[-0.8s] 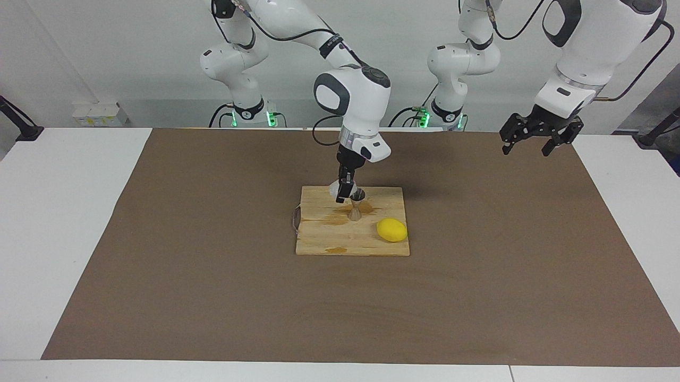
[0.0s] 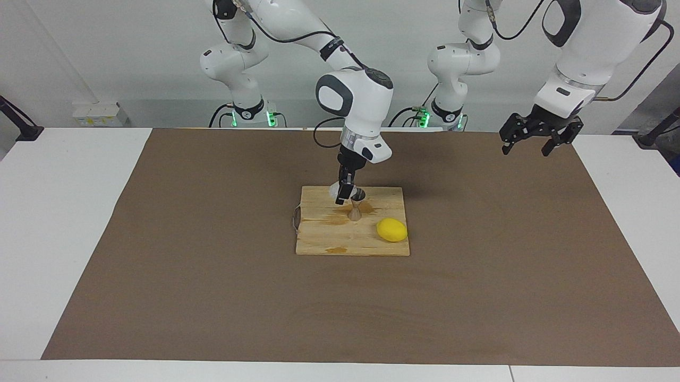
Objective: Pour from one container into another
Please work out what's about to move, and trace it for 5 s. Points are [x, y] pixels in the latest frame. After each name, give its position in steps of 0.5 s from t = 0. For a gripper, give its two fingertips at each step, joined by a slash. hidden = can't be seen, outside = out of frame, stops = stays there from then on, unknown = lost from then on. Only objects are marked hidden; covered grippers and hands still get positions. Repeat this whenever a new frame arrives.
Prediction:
small clear cup: [341, 191] [340, 193] [339, 195] [340, 194] [340, 191] [333, 194] [309, 201] [281, 212] [253, 215] [230, 216] [223, 217]
robot's right gripper: [339, 204]/[340, 191] [338, 205]/[338, 192] [337, 208]/[338, 196] [340, 206]/[341, 194] [339, 204]/[341, 191] [326, 209]/[329, 194] [305, 219]/[310, 202] [281, 229]/[286, 211] [254, 231]/[259, 214] [232, 230]/[237, 213] [227, 230]/[232, 214]

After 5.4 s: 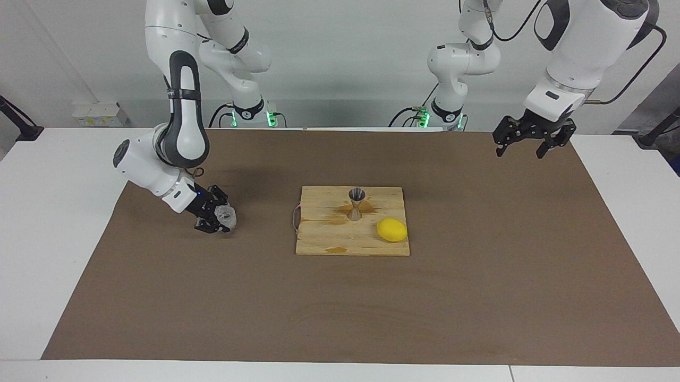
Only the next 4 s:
robot's right gripper: [229, 231]/[233, 214] [228, 232]/[234, 210] [223, 231]/[231, 207] [211, 218]/[221, 193] [199, 206]/[217, 181] [176, 193]/[207, 171] [168, 176]/[207, 167] [167, 170]/[205, 168] [166, 153]/[201, 157]

